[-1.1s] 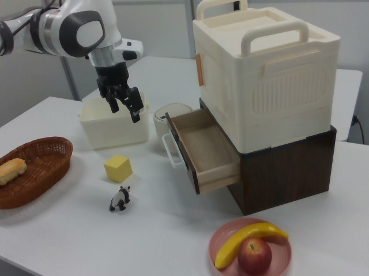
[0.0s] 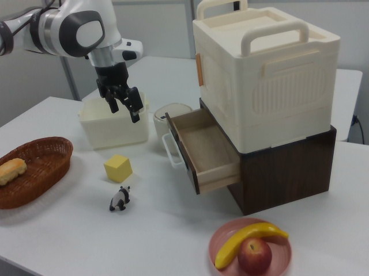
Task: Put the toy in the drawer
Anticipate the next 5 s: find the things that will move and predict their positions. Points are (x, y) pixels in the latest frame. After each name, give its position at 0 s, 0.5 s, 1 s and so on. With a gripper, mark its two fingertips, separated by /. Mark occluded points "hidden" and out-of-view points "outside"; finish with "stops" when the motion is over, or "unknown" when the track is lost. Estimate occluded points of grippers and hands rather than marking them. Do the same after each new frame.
black and white panda toy: (120, 199) (120, 199) (120, 199) (120, 199) (120, 199) (120, 199) (120, 199) (121, 197) (122, 193) (123, 188) (128, 177)
black two-finger gripper: (115, 112)/(136, 121) (112, 115)/(134, 124) (106, 125)/(129, 133) (98, 141)/(122, 148) (90, 156)/(115, 162) (90, 173)/(116, 177) (93, 190)/(119, 191) (97, 190)/(121, 191) (102, 190)/(123, 190) (109, 189)/(126, 188) (119, 181)/(132, 181)

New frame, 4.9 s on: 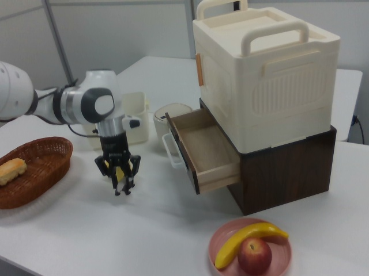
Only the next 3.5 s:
black and white panda toy: (124, 184) (148, 143) (168, 132) (185, 142) (201, 151) stops
black two-finger gripper: (115, 188)/(128, 187) (139, 146)/(152, 147) (158, 134)/(172, 136) (173, 141)/(190, 146) (187, 147)/(207, 154) (165, 131)/(188, 137) (144, 115)/(169, 121) (120, 108)/(145, 116)

